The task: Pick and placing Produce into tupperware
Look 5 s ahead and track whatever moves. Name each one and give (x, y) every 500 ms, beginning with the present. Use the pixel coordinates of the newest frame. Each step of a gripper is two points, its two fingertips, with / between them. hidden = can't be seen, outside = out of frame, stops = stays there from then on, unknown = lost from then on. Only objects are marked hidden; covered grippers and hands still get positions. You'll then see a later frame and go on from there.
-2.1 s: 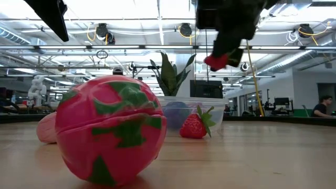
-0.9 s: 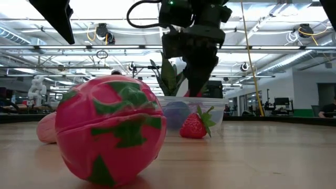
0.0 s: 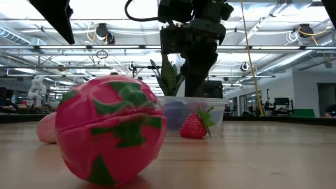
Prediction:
robot's left gripper: (73, 45)/(71, 43) (73, 45)/(71, 43) (73, 45)/(71, 43) (72, 41)/(70, 37) (83, 62)/(76, 57) (60, 58)/(48, 42) (52, 51)/(34, 26) (49, 99)/(17, 93) (67, 99)/(40, 97) (63, 101)/(35, 99) (69, 111)/(38, 110)
robot's right gripper: (190, 101)/(189, 106) (185, 99)/(183, 104) (162, 76)/(160, 82) (180, 48)/(180, 51) (198, 14)/(197, 21) (204, 11)/(204, 18) stops

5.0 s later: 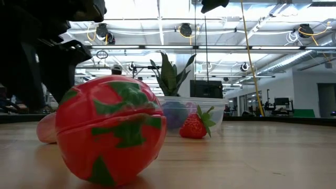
pink toy sweet potato: (55, 127) (55, 127) (55, 127) (56, 127) (58, 127) (66, 108) (96, 72) (134, 64) (149, 92) (151, 97) hidden
robot's left gripper: (69, 111)/(38, 110) (75, 113)/(47, 112) (69, 133)/(40, 134) (67, 139)/(38, 141) (66, 138)/(48, 139) (66, 135)/(53, 135) (103, 57)/(98, 53) (143, 65)/(141, 64) (153, 100)/(152, 100) (155, 103)/(153, 103) (155, 87)/(153, 86)
robot's right gripper: (204, 11)/(204, 19) (204, 11)/(204, 19) (202, 9)/(201, 17) (200, 8)/(200, 16) (200, 8)/(200, 16) (200, 8)/(200, 16) (203, 20)/(204, 26) (213, 36)/(214, 40) (214, 41)/(216, 44) stops

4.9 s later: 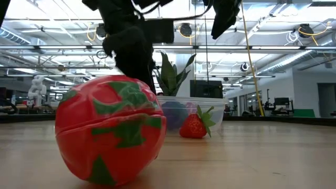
robot's left gripper: (156, 99)/(154, 99) (114, 60)/(107, 51) (65, 58)/(51, 51) (34, 85)/(21, 85) (36, 77)/(27, 75) (40, 77)/(33, 76) (40, 77)/(32, 76) (39, 76)/(29, 74) stops
robot's right gripper: (213, 41)/(215, 44) (214, 41)/(215, 44) (220, 36)/(222, 40) (246, 29)/(243, 40) outside/(247, 21) (262, 35)/(250, 51) (221, 54)/(212, 72) (192, 47)/(187, 65) (183, 55)/(183, 71) (193, 69)/(198, 86) (200, 93)/(207, 108)

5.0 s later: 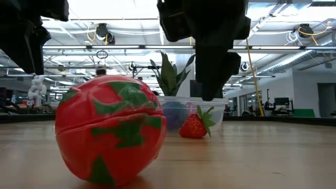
red toy strawberry: (196, 125) (196, 125) (196, 125) (196, 125) (196, 125) (196, 125) (195, 124) (193, 125) (191, 125) (188, 125) (188, 125)
robot's left gripper: (40, 76)/(30, 74) (40, 76)/(30, 74) (39, 76)/(29, 74) (39, 76)/(29, 74) (39, 76)/(29, 74) (39, 76)/(29, 74) (39, 76)/(29, 74) (39, 76)/(29, 74) (36, 73)/(23, 70) (34, 72)/(20, 68) (34, 72)/(20, 69)
robot's right gripper: (200, 93)/(207, 108) (202, 95)/(210, 112) (197, 96)/(207, 113) (196, 101)/(207, 116) (204, 124)/(215, 138) (191, 120)/(204, 134) (189, 120)/(204, 134) (190, 121)/(202, 133) (196, 123)/(204, 132) (198, 126)/(202, 130) (204, 128)/(204, 128)

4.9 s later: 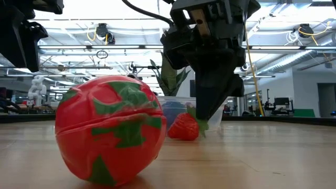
red toy strawberry: (187, 125) (191, 125) (197, 93) (205, 67) (199, 81) (198, 86) (197, 91) (196, 96) (195, 99) (194, 102) (193, 104)
robot's right gripper: (202, 127)/(203, 129) (206, 128)/(206, 129) (213, 97)/(213, 97) (216, 67)/(216, 67) (206, 82)/(206, 82) (207, 96)/(207, 96) (207, 96)/(207, 96) (205, 100)/(205, 100) (201, 104)/(201, 104) stops

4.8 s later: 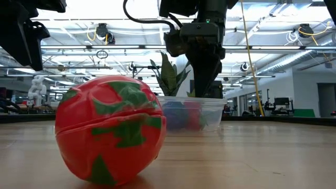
robot's left gripper: (38, 71)/(26, 66) (38, 71)/(26, 66) (38, 71)/(26, 66) (44, 71)/(31, 64) (86, 96)/(73, 97) (111, 112)/(102, 116) (117, 112)/(109, 115) (124, 111)/(117, 114) (122, 129)/(115, 135) (122, 129)/(117, 134) (119, 131)/(116, 134)
robot's right gripper: (200, 104)/(201, 105) (200, 103)/(202, 105) (200, 86)/(203, 90) (215, 45)/(217, 53) (233, 32)/(233, 42) (235, 32)/(234, 41) (235, 32)/(234, 41) (235, 32)/(234, 41) (231, 29)/(230, 39) stops

